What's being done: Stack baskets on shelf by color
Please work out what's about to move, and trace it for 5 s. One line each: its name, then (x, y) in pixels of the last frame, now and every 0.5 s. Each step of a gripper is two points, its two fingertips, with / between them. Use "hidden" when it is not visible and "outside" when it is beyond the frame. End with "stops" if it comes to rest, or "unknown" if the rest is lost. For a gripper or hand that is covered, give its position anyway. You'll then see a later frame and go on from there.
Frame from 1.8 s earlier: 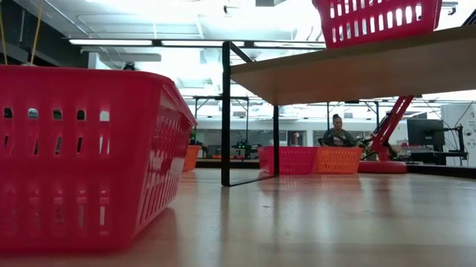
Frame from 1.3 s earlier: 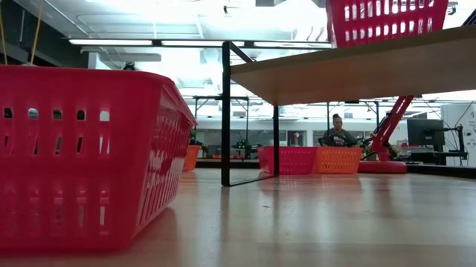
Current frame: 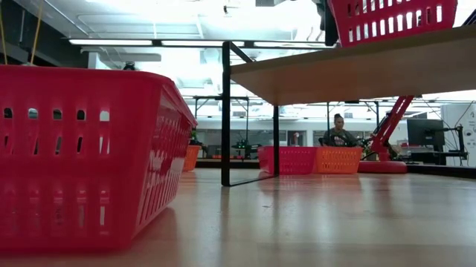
pink plastic basket: (393, 11) (395, 10) (398, 10) (399, 9) (400, 9) (408, 8) (414, 8) stops
left gripper: (329, 46)/(323, 30) outside outside outside (336, 7)/(332, 5) outside outside outside outside outside outside

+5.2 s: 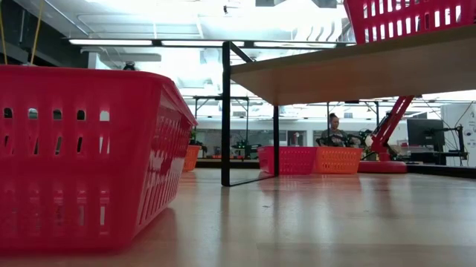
right gripper: outside outside outside outside outside outside outside outside outside (165, 60)/(213, 86) (151, 95)/(202, 116)

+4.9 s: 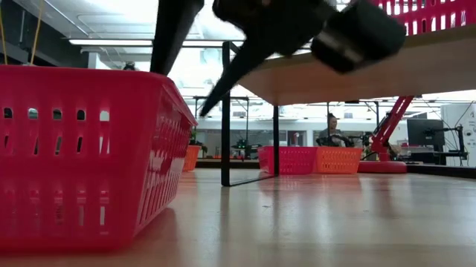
pink plastic basket: (80, 154) hidden hidden hidden hidden hidden (416, 0) (416, 0) (416, 2) stops

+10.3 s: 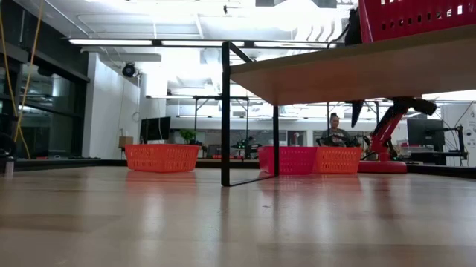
orange plastic basket: (337, 160) (337, 160) (322, 147) hidden hidden (312, 4) (312, 18) (311, 27) (305, 35) stops
pink plastic basket: (288, 160) (288, 160) (256, 160) (234, 159) stops
right gripper: (353, 127)/(373, 134) (346, 148)/(364, 155) (345, 144)/(354, 147) outside outside outside outside outside (316, 36)/(331, 37) (335, 26)/(353, 30) outside

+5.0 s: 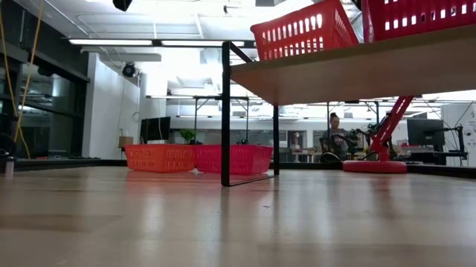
left gripper: outside outside (227, 10)/(223, 12) (259, 47)/(254, 48) (256, 44)/(252, 47) (237, 21)/(232, 25) (199, 30)/(194, 33) (184, 100)/(173, 105) (183, 138)/(170, 140) (173, 155)/(166, 152) (166, 150)/(162, 148)

